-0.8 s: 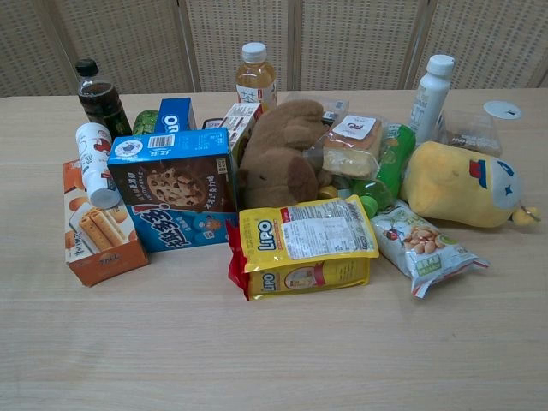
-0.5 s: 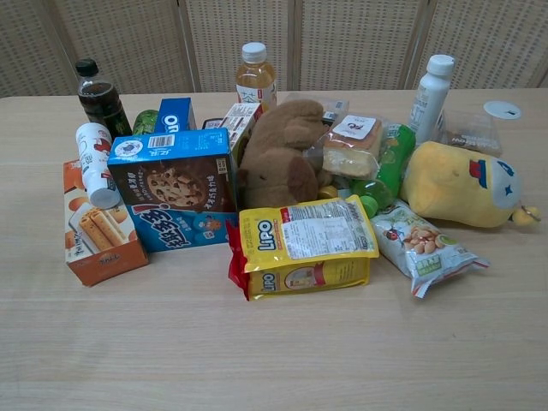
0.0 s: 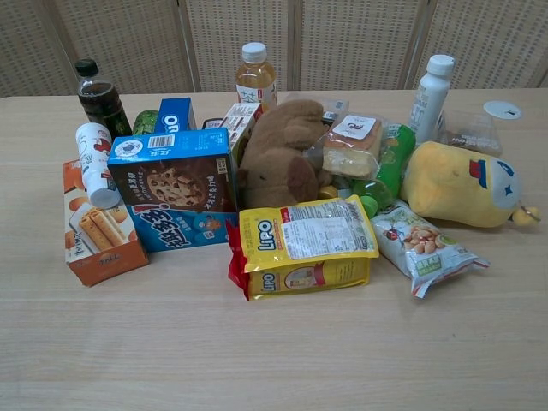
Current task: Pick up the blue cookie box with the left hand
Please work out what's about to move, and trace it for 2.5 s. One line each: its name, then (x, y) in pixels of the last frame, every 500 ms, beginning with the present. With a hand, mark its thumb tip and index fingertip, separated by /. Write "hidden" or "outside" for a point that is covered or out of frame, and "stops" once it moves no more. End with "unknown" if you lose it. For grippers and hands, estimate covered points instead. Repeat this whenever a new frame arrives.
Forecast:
blue chocolate chip cookie box: (175, 188) (175, 188) (179, 189) (177, 176) (154, 85) hidden
five-fingered robot hand: outside (85, 158)/(98, 103) (140, 175)/(154, 120) (169, 170)/(179, 119) (133, 60)/(133, 27) outside

